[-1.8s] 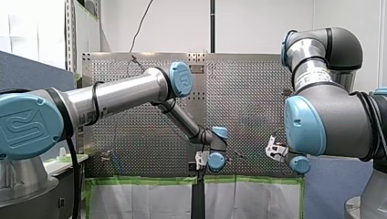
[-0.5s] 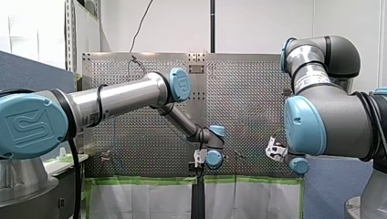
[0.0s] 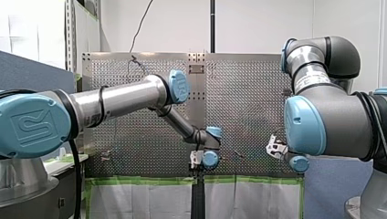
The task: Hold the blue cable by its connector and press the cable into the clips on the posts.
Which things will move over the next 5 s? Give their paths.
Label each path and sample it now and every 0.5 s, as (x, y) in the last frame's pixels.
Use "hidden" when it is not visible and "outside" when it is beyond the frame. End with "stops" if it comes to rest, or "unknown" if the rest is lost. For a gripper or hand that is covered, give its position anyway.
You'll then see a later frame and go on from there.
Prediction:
robot's left gripper: (215, 156) (214, 159) (213, 155) (214, 153) (218, 149) (219, 153) (222, 156) (227, 154) (239, 155) (237, 154) (235, 159)

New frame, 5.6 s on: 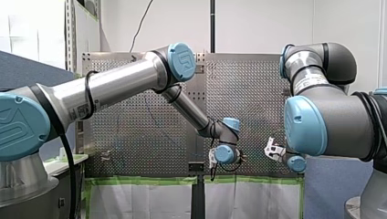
robot's left gripper: (239, 156) (239, 157) (238, 157) (239, 148) (230, 142) (222, 139) (214, 134) (206, 129) (197, 124) (189, 120) (183, 113)

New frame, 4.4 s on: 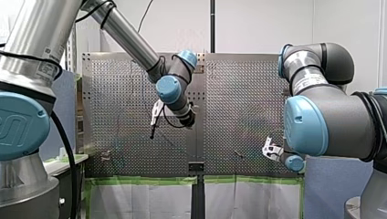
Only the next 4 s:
blue cable: (183, 149) (183, 148) (184, 148) (186, 147) (188, 145) stops
robot's left gripper: (191, 121) (184, 115) (176, 108) (167, 102) (167, 112) stops
robot's right gripper: (273, 149) (272, 149) (273, 142) (275, 132) (272, 124) stops

